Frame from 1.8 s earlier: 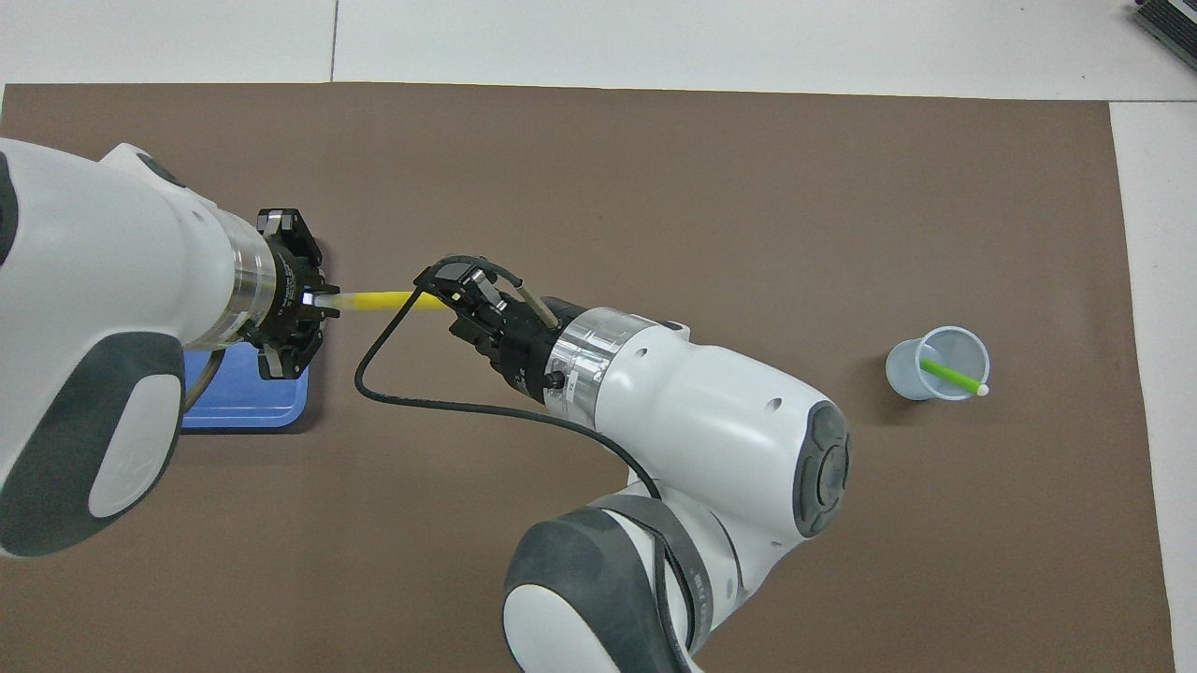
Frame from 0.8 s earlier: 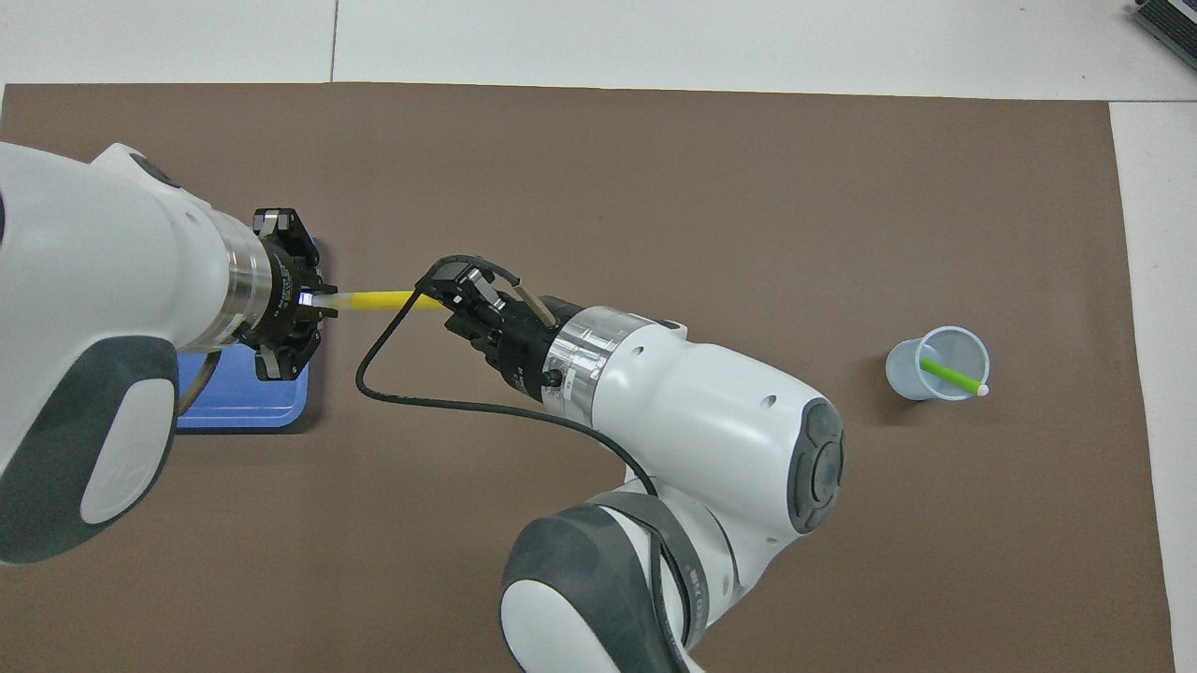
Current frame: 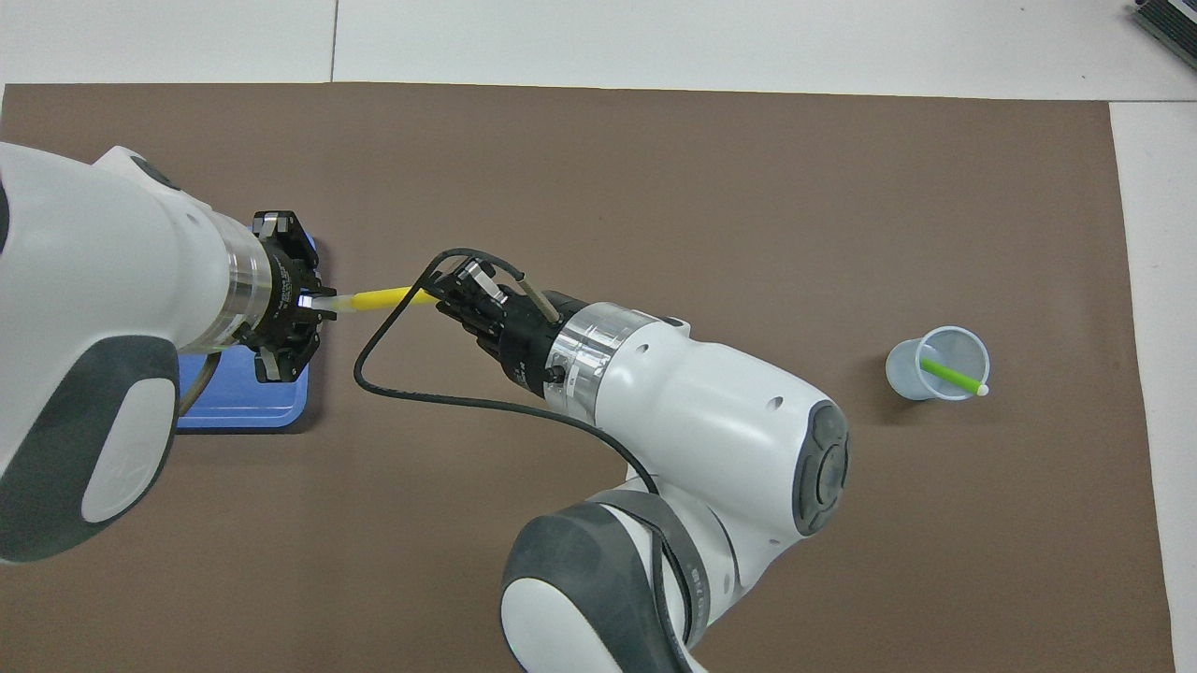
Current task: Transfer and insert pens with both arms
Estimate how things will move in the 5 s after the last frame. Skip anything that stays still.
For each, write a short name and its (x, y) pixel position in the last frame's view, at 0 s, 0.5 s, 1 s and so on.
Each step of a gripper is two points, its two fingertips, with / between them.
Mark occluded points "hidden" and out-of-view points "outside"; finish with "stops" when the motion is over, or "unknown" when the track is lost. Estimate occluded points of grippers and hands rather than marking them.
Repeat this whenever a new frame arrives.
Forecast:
yellow pen: (374, 299) (374, 299) (372, 299) (372, 299) (372, 299) (365, 297) (359, 294) (357, 292) (357, 292) (351, 305) (350, 312)
robot's left gripper: (321, 295)/(322, 311) (321, 296)/(322, 312) (320, 296)/(321, 312) (321, 297)/(322, 313) (322, 297)/(324, 313) (321, 297)/(323, 313) (304, 294)/(307, 310) (303, 293)/(305, 309) (303, 293)/(306, 310) (322, 287)/(326, 318) (334, 279)/(341, 332)
robot's right gripper: (441, 299)/(430, 283) (443, 291)/(433, 276) (443, 290)/(434, 275) (444, 289)/(434, 273) (445, 287)/(435, 272) (440, 289)/(431, 274) (420, 284)/(410, 270) (418, 283)/(409, 268) (419, 282)/(409, 268) (410, 292)/(400, 278) (401, 300)/(391, 286)

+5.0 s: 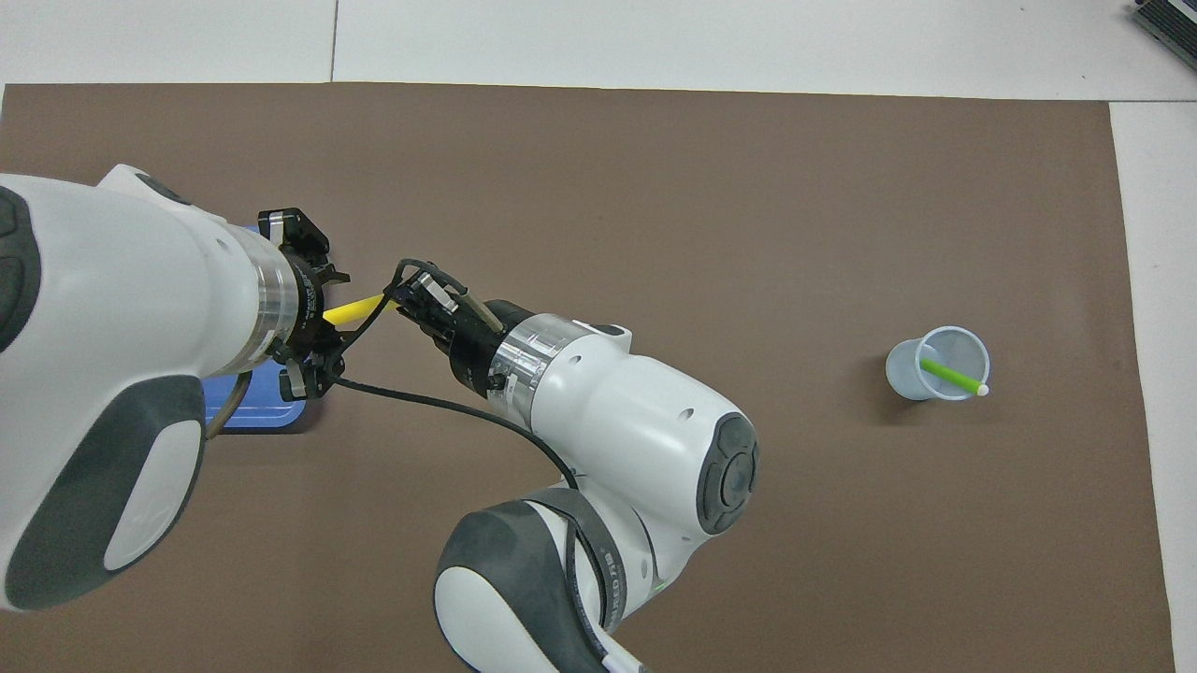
yellow pen: (350, 312) (401, 335) (504, 351) (669, 355) (852, 355) (919, 344) (926, 342) (931, 347) hidden hidden hidden
robot's left gripper: (334, 279)/(341, 332) (325, 267)/(335, 339) (259, 248)/(259, 322) (186, 238)/(167, 308) (83, 247)/(39, 302) (47, 286)/outside (56, 303)/outside (67, 301)/(14, 314) (82, 290)/(31, 300) (99, 285)/(51, 293) (114, 283)/(67, 289)
robot's right gripper: (401, 301)/(391, 288) (445, 311)/(433, 301) (535, 316)/(520, 309) (694, 318)/(678, 319) (858, 309)/(843, 318) (920, 283)/(907, 295) (910, 294)/(898, 306) (928, 310)/(917, 321) (966, 305)/(920, 347) (941, 295)/(878, 348) (834, 324)/(761, 347)

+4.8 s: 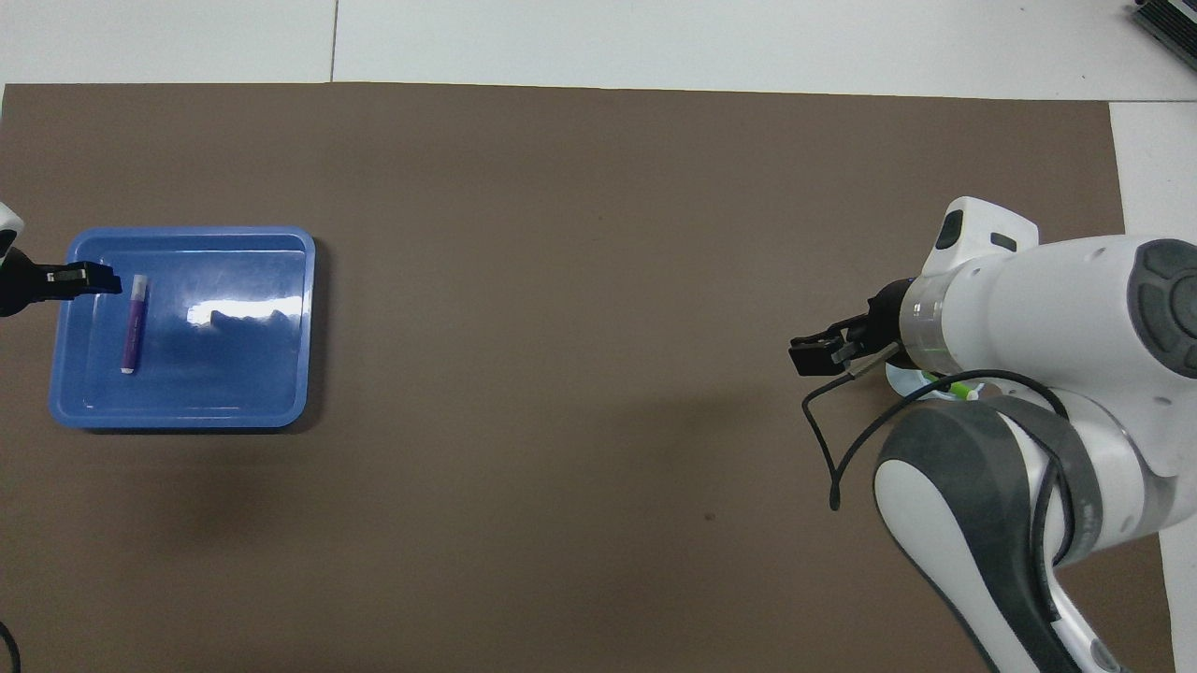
purple pen: (135, 323) (135, 323) (135, 323) (135, 323) (135, 323) (133, 323) (130, 322) (122, 318) (112, 307) (110, 290) (105, 270)
robot's left gripper: (108, 282)/(62, 289) (121, 281)/(78, 285) (134, 280)/(91, 285) (143, 281)/(101, 284) (146, 287)/(111, 290) (138, 290)/(117, 291) (134, 289)/(122, 290) (123, 282)/(111, 283) (110, 272)/(97, 275) (100, 250)/(88, 257) (75, 230)/(66, 242)
robot's right gripper: (869, 309)/(798, 347) (757, 354)/(683, 343) (648, 377)/(583, 333) (624, 374)/(565, 325) (624, 374)/(565, 325) (623, 375)/(566, 324) (615, 381)/(557, 331) (616, 381)/(557, 330) (616, 381)/(557, 330) (607, 374)/(554, 318) (607, 374)/(554, 318)

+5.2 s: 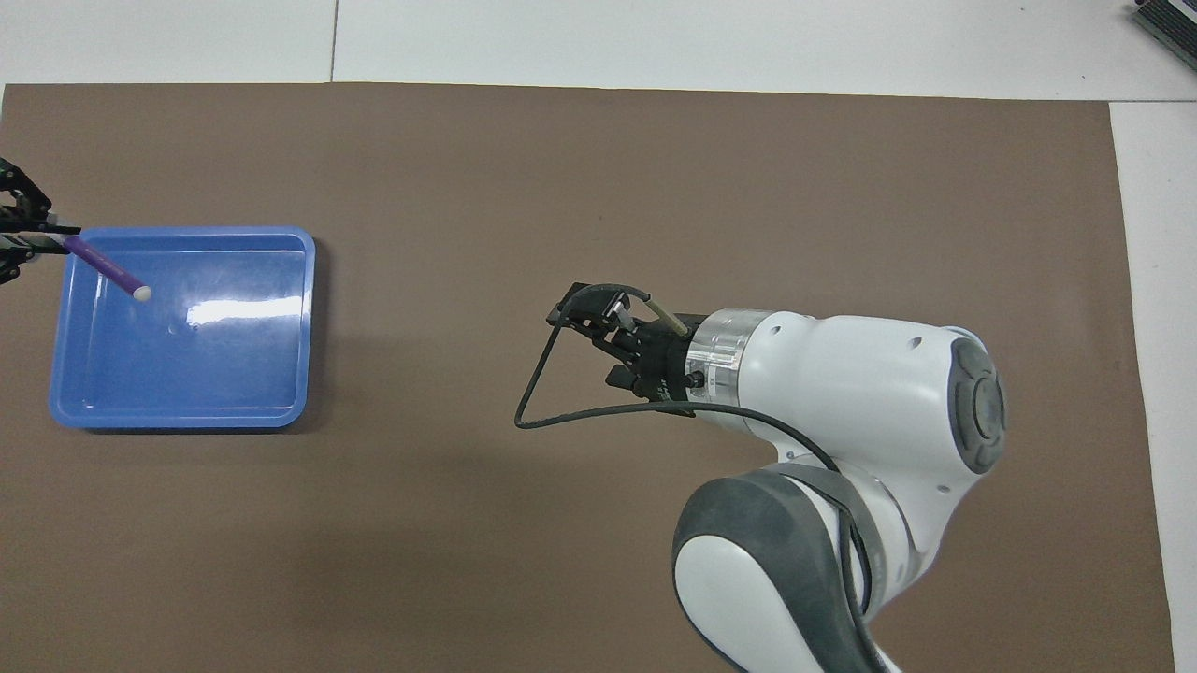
purple pen: (101, 264) (122, 235) (204, 231) (285, 251) (342, 274) stops
robot's left gripper: (61, 225)/(54, 240) (82, 213)/(81, 231) (159, 215)/(160, 233) (241, 239)/(242, 257) (289, 264)/(290, 282) stops
robot's right gripper: (608, 373)/(554, 317) (608, 369)/(555, 313) (604, 369)/(553, 311) (587, 355)/(539, 289) (556, 338)/(511, 267) (531, 320)/(485, 246) (468, 320)/(419, 247) (429, 332)/(378, 268) (418, 321)/(372, 264) (430, 290)/(394, 237) (420, 292)/(387, 245)

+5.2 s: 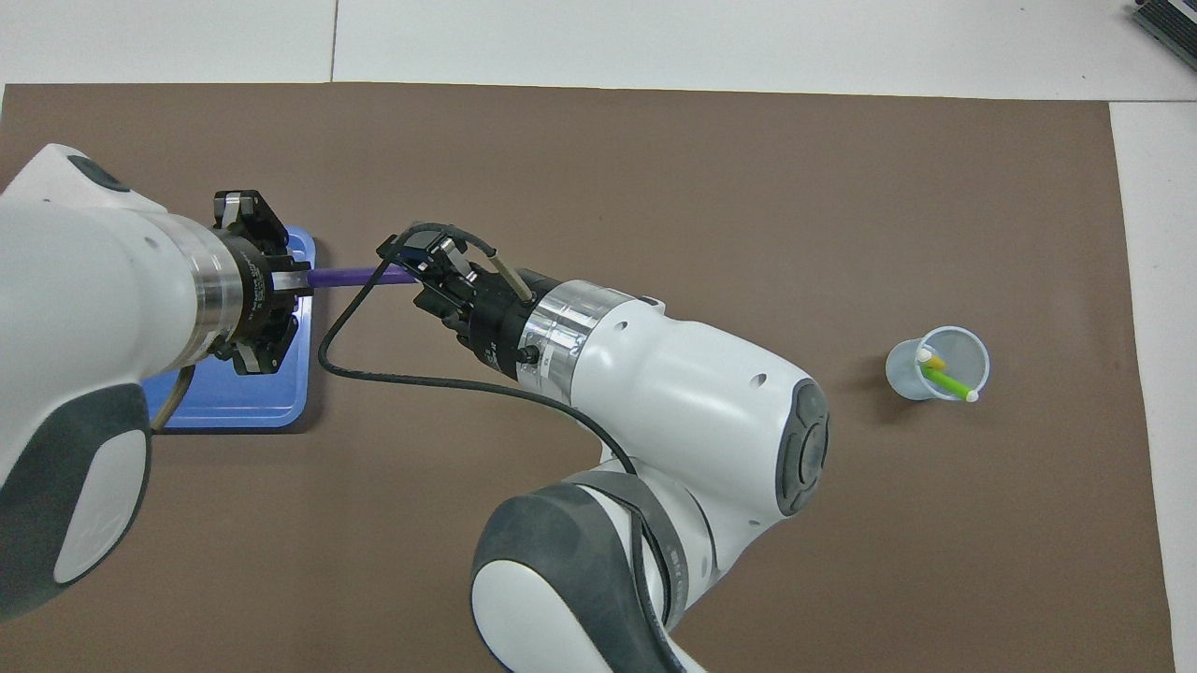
purple pen: (348, 279) (347, 278) (346, 275) (346, 275) (346, 275) (346, 275) (351, 280) (362, 289) (480, 341) (623, 388) (835, 380)
robot's left gripper: (295, 267)/(297, 286) (295, 267)/(297, 286) (293, 267)/(296, 286) (294, 268)/(296, 286) (294, 268)/(296, 286) (293, 267)/(296, 286) (287, 249)/(295, 305) (283, 239)/(294, 314) (283, 247)/(273, 321) (238, 262)/(197, 322) (132, 289)/(71, 329)
robot's right gripper: (419, 293)/(386, 247) (412, 275)/(395, 251) (411, 268)/(401, 253) (411, 268)/(401, 253) (411, 268)/(401, 253) (411, 267)/(401, 252) (412, 266)/(402, 252) (422, 274)/(411, 261) (510, 315)/(497, 308) (635, 355)/(619, 355) (838, 339)/(824, 346)

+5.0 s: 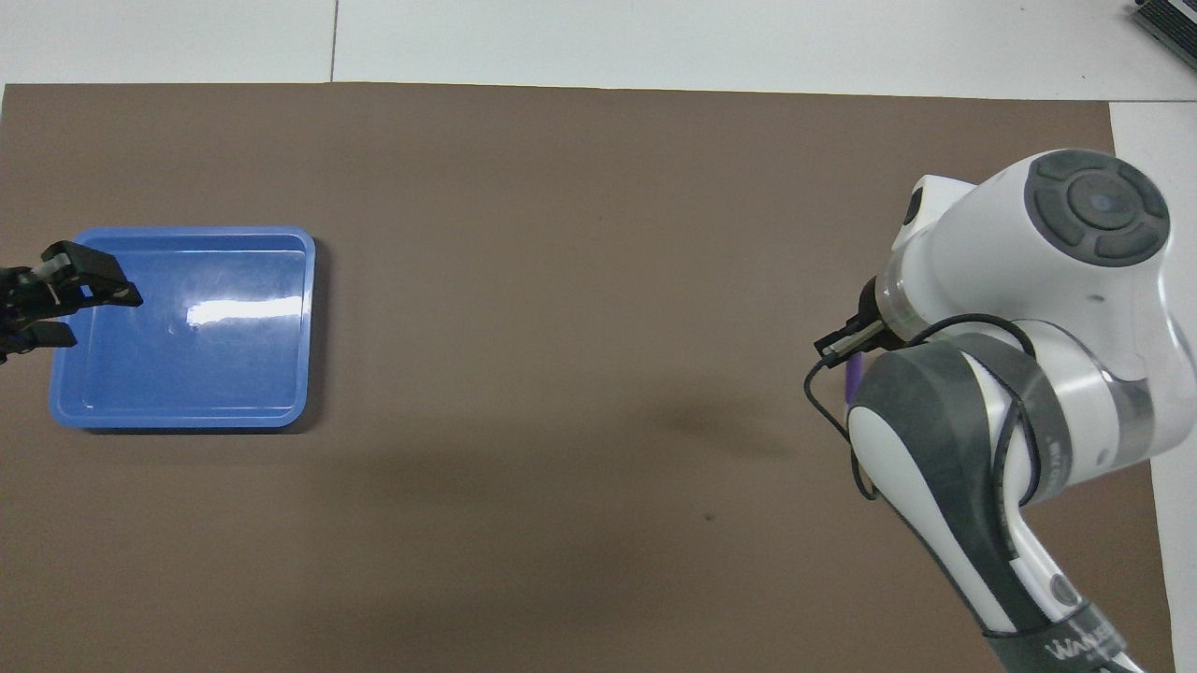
purple pen: (855, 380) hidden (950, 342) (938, 349) stops
robot's left gripper: (124, 294)/(61, 331) (70, 319)/outside (66, 321)/outside (72, 321)/outside (94, 322)/outside (128, 322)/(27, 334) (143, 306)/(42, 314) (127, 297)/(25, 307) (88, 278)/outside (105, 278)/outside (109, 277)/outside
robot's right gripper: (857, 336)/(843, 344) (946, 309)/(935, 321) (954, 298)/(944, 309) (953, 298)/(924, 331) (984, 291)/(928, 350) (1040, 346)/(959, 386) (1033, 342)/(945, 372) (1050, 308)/(959, 331) stops

